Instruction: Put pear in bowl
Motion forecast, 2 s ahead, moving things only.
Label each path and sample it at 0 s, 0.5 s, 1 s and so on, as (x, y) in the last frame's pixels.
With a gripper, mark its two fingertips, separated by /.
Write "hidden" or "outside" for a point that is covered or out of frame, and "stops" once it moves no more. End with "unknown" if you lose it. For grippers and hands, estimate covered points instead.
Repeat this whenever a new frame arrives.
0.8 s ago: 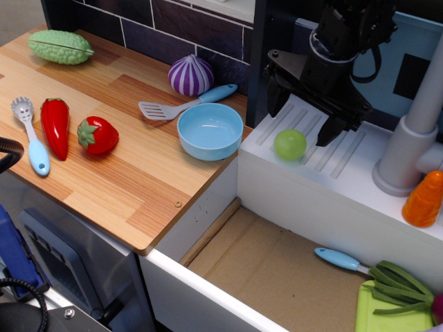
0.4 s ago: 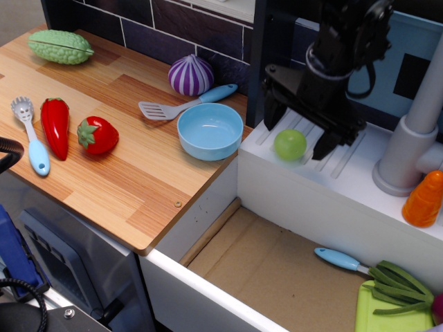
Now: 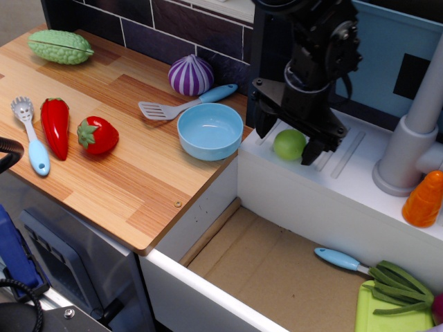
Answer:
green toy pear: (290, 145) (284, 145) (269, 141) (240, 133) (211, 126)
black robot gripper: (262, 138)/(305, 165) (260, 143)/(296, 166) (247, 138)/(280, 160) (217, 118)/(250, 143) (186, 97)/(220, 126)

